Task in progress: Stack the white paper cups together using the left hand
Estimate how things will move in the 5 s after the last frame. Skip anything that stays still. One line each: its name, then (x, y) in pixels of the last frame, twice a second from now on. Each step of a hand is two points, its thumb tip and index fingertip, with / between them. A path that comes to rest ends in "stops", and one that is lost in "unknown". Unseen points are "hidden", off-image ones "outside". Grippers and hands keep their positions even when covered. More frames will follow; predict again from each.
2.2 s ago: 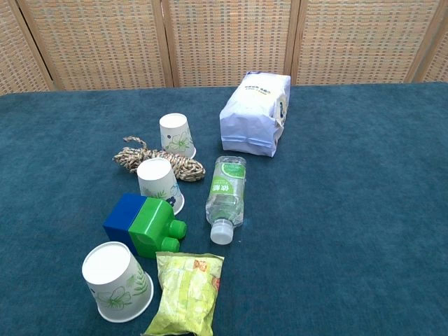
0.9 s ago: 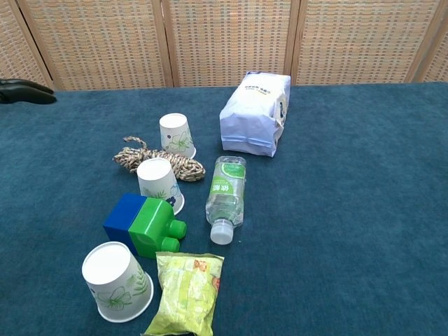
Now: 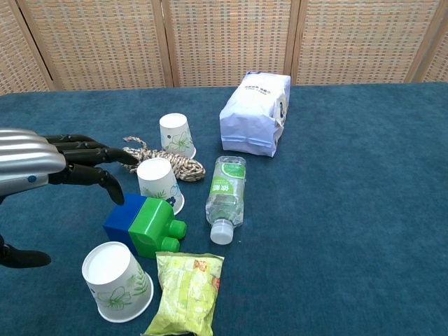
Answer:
white paper cup with green flower print: (118, 282) (118, 282) (118, 282) (118, 276) (122, 237) (128, 145) (130, 122) (137, 137) (148, 153) (154, 167) (160, 180)
left robot hand: (48, 260)/(121, 202) (71, 279)/(143, 225) (78, 288)/(145, 237) (82, 279)/(136, 237) (85, 238)/(127, 201) (91, 141)/(127, 106) (99, 115)/(130, 85) (111, 130)/(138, 103) (124, 147)/(149, 121) (123, 146)/(156, 109) (119, 141)/(160, 91)

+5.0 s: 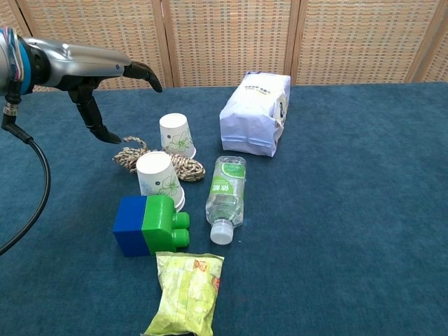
white paper cup with green flower print: (177, 137) (177, 137) (177, 137) (177, 137) (178, 137) (177, 137) (175, 138) (184, 125) (179, 106) (157, 113) (140, 136)
left robot hand: (119, 141)/(160, 91) (113, 113)/(144, 66) (139, 108)/(161, 73) (159, 116)/(177, 88) (164, 126)/(180, 100) (165, 133)/(179, 109) (166, 137)/(176, 115) (173, 123)/(183, 99) (161, 100)/(180, 72) (135, 106)/(160, 78) (118, 128)/(145, 102)

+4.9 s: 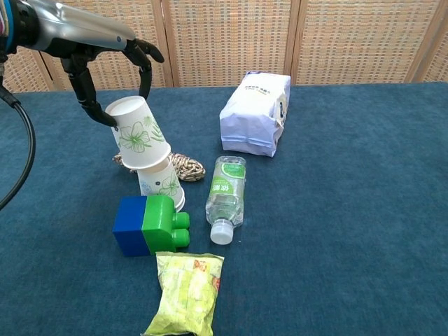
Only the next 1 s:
white paper cup with green flower print: (139, 133) (148, 147) (158, 176)
left robot hand: (115, 125)/(143, 99) (127, 140)/(153, 115) (125, 148)/(167, 106)

